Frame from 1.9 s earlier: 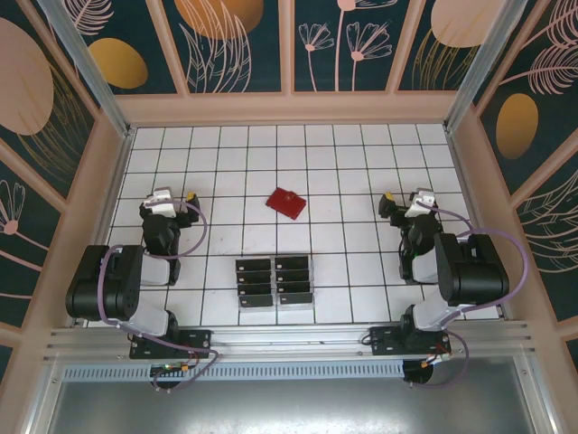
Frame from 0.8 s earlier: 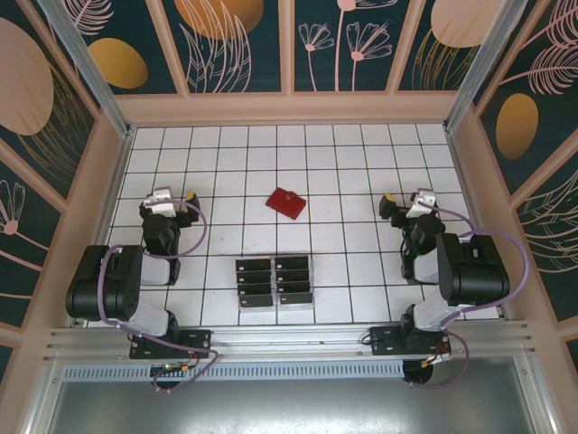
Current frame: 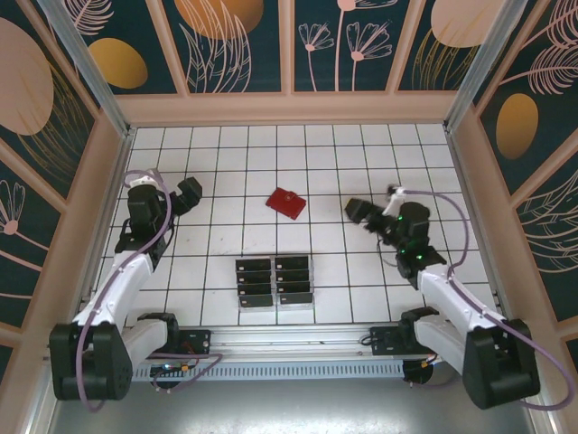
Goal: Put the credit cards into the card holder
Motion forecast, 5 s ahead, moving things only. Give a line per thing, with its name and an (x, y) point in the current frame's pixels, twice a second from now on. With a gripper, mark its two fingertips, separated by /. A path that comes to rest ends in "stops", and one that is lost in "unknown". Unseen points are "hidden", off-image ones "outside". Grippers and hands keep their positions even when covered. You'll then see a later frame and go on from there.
clear rack of black credit cards: (275, 283) (275, 283) (275, 283) (275, 283) (280, 279) (291, 272) (303, 265) (312, 262) (318, 261) stops
robot's left gripper: (168, 196)/(193, 182) (193, 229)/(214, 214) (203, 246)/(224, 231) (225, 259)/(247, 246) (239, 266)/(261, 254) (250, 262)/(272, 250) (266, 252)/(289, 241) (288, 233)/(312, 224) (263, 234)/(290, 226) (276, 264)/(301, 261) (285, 266)/(310, 263)
robot's right gripper: (349, 200)/(366, 206) (310, 254)/(331, 256) (299, 275)/(326, 272) (300, 275)/(328, 272) (303, 273)/(330, 272) (321, 259)/(347, 263) (334, 251)/(359, 257) (349, 243)/(373, 252) stops

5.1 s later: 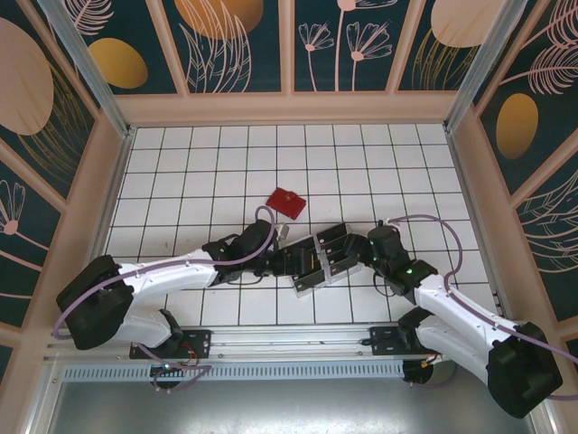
clear rack of black credit cards: (321, 259) (338, 248) (350, 233) stops
red card holder: (286, 203) (286, 203) (286, 203) (286, 203) (286, 203) (286, 203) (286, 203) (285, 205) (275, 212) (263, 219) (264, 219)
robot's left gripper: (285, 266)/(311, 263) (300, 253)/(326, 252) (315, 228)/(341, 228) (311, 228)/(337, 228) (287, 200)/(313, 196) (230, 183)/(253, 166) (204, 189)/(226, 170) (207, 196)/(229, 177) (208, 197)/(230, 178) (209, 198)/(231, 181) (220, 205)/(242, 191)
robot's right gripper: (351, 242)/(375, 251) (364, 235)/(387, 247) (375, 229)/(399, 245) (378, 222)/(403, 239) (375, 198)/(395, 210) (300, 170)/(323, 174) (265, 173)/(290, 175) (270, 183)/(294, 185) (266, 202)/(290, 207) (254, 214)/(279, 220) (270, 216)/(289, 222)

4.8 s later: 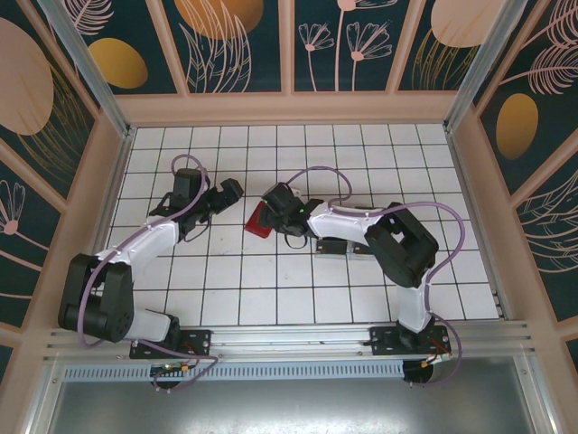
red card holder: (264, 219) (264, 219) (260, 219) (259, 220) (257, 220) (257, 227) (262, 241) (257, 233) (253, 230) stops
robot's left gripper: (215, 204)/(237, 189) (223, 209)/(244, 195) (223, 209)/(245, 195) (223, 209)/(245, 196) (224, 211)/(246, 197) (223, 211)/(245, 198) (223, 227)/(245, 215) (230, 224)/(250, 211) (242, 211)/(254, 200) (244, 216)/(255, 204) (246, 214)/(255, 204)
robot's right gripper: (266, 218)/(287, 223) (267, 210)/(283, 216) (266, 216)/(274, 219) (266, 220)/(279, 225) (265, 223)/(273, 226) (269, 231)/(269, 231) (276, 243)/(276, 243) (270, 234)/(270, 234) (266, 229)/(266, 229) stops

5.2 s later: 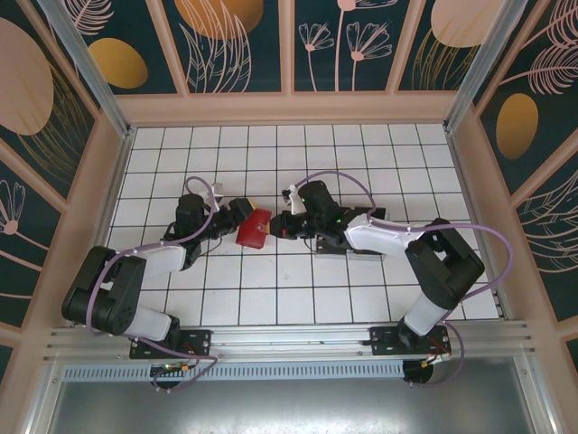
red card holder: (254, 228) (253, 229) (247, 223) (246, 224) (245, 225) (245, 225) (245, 226) (245, 227) (251, 236) (251, 240) (250, 242)
robot's left gripper: (249, 213)/(255, 205) (253, 209)/(254, 208) (243, 203)/(244, 202) (242, 204)/(243, 203) (241, 206)/(242, 204) (240, 207)/(241, 206) (240, 209)/(241, 207) (240, 209)/(241, 207) (237, 216)/(243, 211) (227, 232)/(242, 223) (225, 233)/(243, 223)
robot's right gripper: (268, 229)/(268, 229) (268, 227)/(273, 228) (257, 220)/(272, 220) (251, 218)/(267, 218) (250, 221)/(260, 221) (268, 224)/(268, 224) (265, 226)/(282, 227) (263, 227)/(275, 227) (266, 225)/(266, 225) (262, 228)/(262, 228) (259, 230)/(259, 230)

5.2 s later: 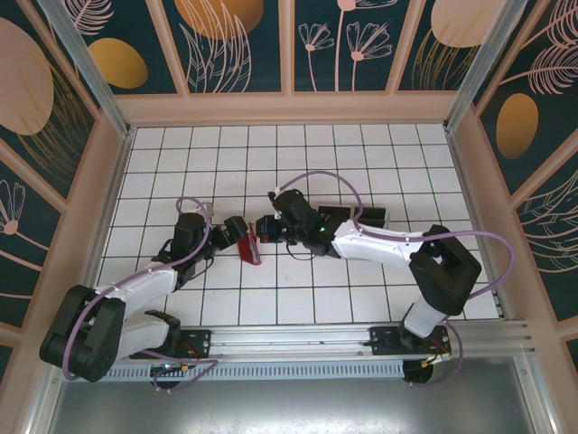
red card holder: (249, 243) (253, 245) (256, 246) (256, 246) (256, 246) (256, 246) (256, 244) (257, 230) (257, 214) (255, 218) (251, 227)
robot's left gripper: (226, 232)/(244, 222) (223, 236)/(241, 226) (222, 239)/(239, 230) (231, 238)/(244, 231) (242, 234)/(255, 227) (246, 231)/(259, 225) (248, 229)/(262, 222) (226, 220)/(245, 210) (221, 219)/(237, 205) (233, 208)/(243, 193) (234, 206)/(242, 191)
robot's right gripper: (258, 228)/(258, 228) (271, 233)/(271, 233) (287, 238)/(287, 238) (280, 235)/(288, 236) (266, 237)/(283, 238) (263, 247)/(282, 247) (272, 247)/(275, 247) (275, 238)/(275, 238) (273, 217)/(273, 217) (269, 217)/(269, 217) (268, 229)/(268, 230)

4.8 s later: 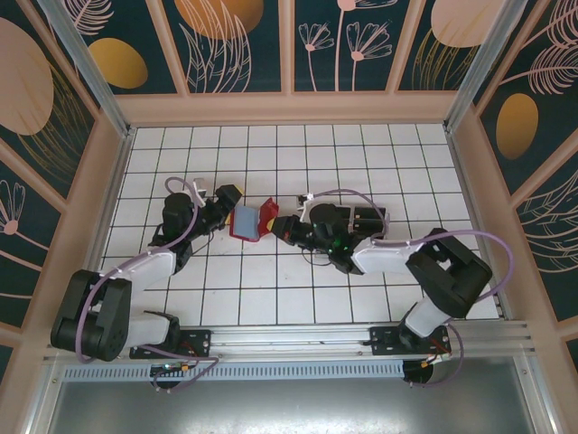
red card holder: (253, 221) (247, 240) (248, 236) (251, 223) (251, 220) (248, 230) (246, 239) (248, 237) (247, 225) (247, 216) (244, 214)
robot's left gripper: (234, 206)/(242, 191) (247, 220)/(257, 205) (228, 214)/(245, 200) (213, 227)/(228, 209) (227, 220)/(233, 202) (229, 215)/(233, 198) (238, 222)/(245, 207) (226, 222)/(239, 206) (208, 222)/(225, 205) (219, 218)/(230, 203) (225, 215)/(230, 203)
robot's right gripper: (270, 224)/(270, 225) (263, 240)/(263, 240) (265, 237)/(266, 237) (267, 219)/(267, 219) (265, 216)/(265, 216) (260, 228)/(261, 229) (259, 232)/(263, 238) (260, 236)/(265, 241) (260, 229)/(260, 230) (257, 217)/(257, 217) (254, 214)/(254, 214)

